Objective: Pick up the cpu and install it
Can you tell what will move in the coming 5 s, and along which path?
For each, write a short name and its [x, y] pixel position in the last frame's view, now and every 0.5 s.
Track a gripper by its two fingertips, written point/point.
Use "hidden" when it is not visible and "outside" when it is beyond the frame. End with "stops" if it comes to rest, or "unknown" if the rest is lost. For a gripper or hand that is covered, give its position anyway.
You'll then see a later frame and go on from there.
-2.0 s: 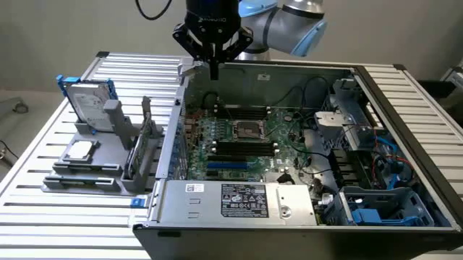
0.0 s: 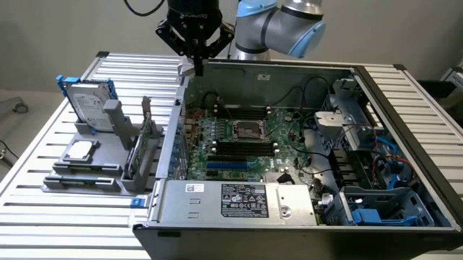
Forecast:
gripper: [200, 75]/[200, 75] [189, 74]/[188, 74] [177, 75]/[176, 75] [165, 76]/[165, 76] [153, 78]/[153, 78] [142, 79]/[142, 79] [131, 81]/[130, 81] [120, 82]/[119, 82] [109, 84]/[108, 84] [98, 86]/[98, 86] [88, 89]/[87, 89]

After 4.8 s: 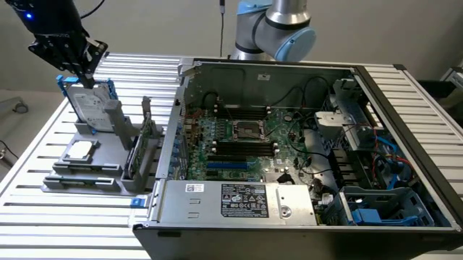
gripper: [92, 88]/[91, 88] [81, 90]/[81, 90] [71, 92]/[71, 92] [63, 94]/[63, 94] [60, 96]/[60, 96] [60, 97]/[60, 97] [60, 97]/[60, 97] [60, 97]/[60, 97] [62, 98]/[58, 97] [68, 98]/[52, 96] [72, 99]/[48, 97]

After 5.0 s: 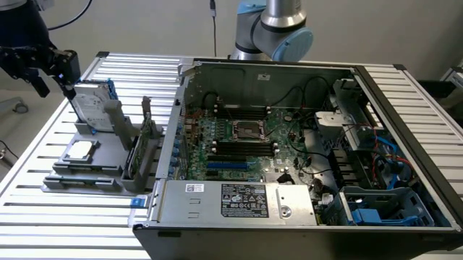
gripper: [72, 99]/[48, 97] [74, 102]/[50, 100] [75, 106]/[51, 104] [76, 110]/[52, 108] [77, 114]/[54, 112] [78, 118]/[55, 116] [79, 121]/[56, 119] [80, 125]/[57, 123] [81, 129]/[59, 127] [82, 133]/[60, 131] [83, 137]/[61, 135]

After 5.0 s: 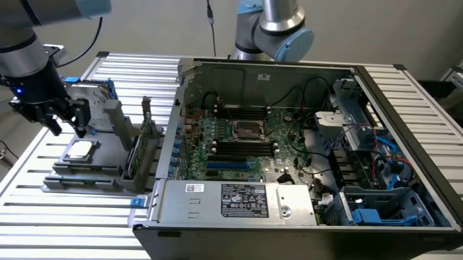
gripper: [83, 137]/[61, 135] [85, 141]/[63, 139] [88, 144]/[66, 142] [89, 146]/[67, 144] [90, 147]/[68, 145] [90, 147]/[68, 146] [91, 147]/[68, 146] [92, 147]/[67, 146] stops

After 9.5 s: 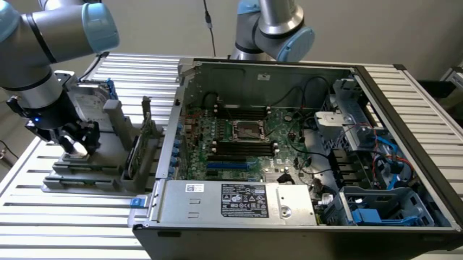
square silver CPU chip: [80, 149] [80, 149] [80, 149] [80, 149] [78, 148] [76, 144] [72, 138] [69, 131] [65, 124] [63, 117] [64, 109]
gripper: [94, 152]/[70, 151] [92, 153]/[72, 151] [92, 153]/[73, 151] [92, 153]/[73, 151] [91, 152]/[72, 150] [89, 148]/[70, 147] [85, 142]/[65, 141] [82, 135]/[61, 134] [79, 129]/[58, 127] [76, 121]/[54, 120] [78, 114]/[55, 112]

